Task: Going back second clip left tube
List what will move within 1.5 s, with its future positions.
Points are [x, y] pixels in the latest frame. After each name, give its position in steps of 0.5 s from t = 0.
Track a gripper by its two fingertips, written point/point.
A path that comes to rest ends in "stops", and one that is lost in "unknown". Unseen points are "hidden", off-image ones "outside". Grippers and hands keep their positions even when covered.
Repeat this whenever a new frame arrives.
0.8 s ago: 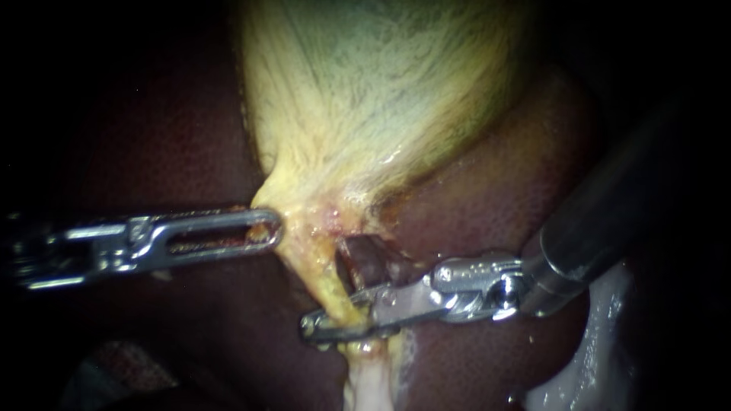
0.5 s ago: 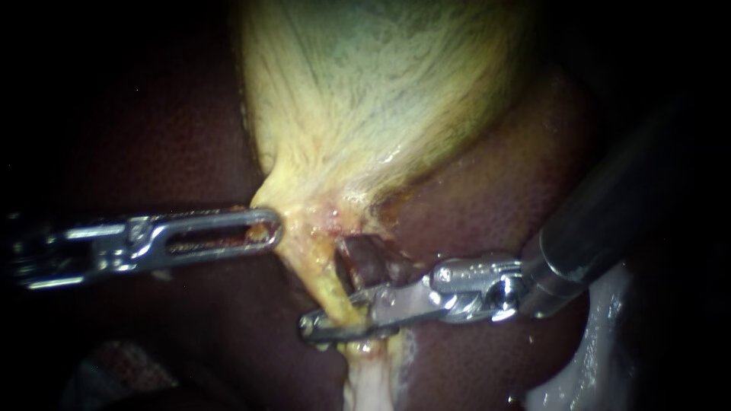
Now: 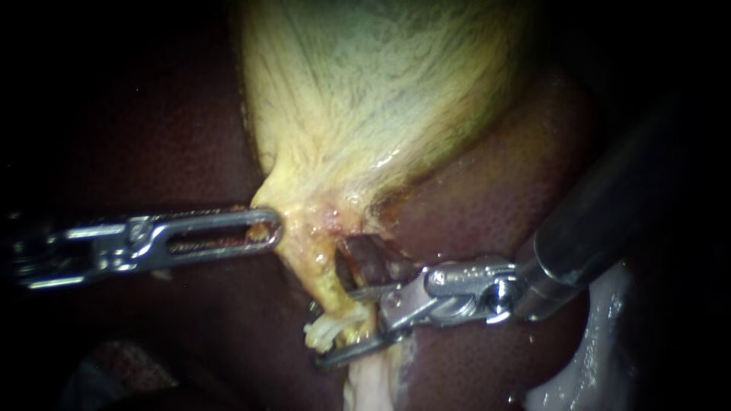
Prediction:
right gripper: [311, 306]/[319, 363] [329, 292]/[337, 356] [361, 273]/[371, 340] [407, 239]/[418, 312]

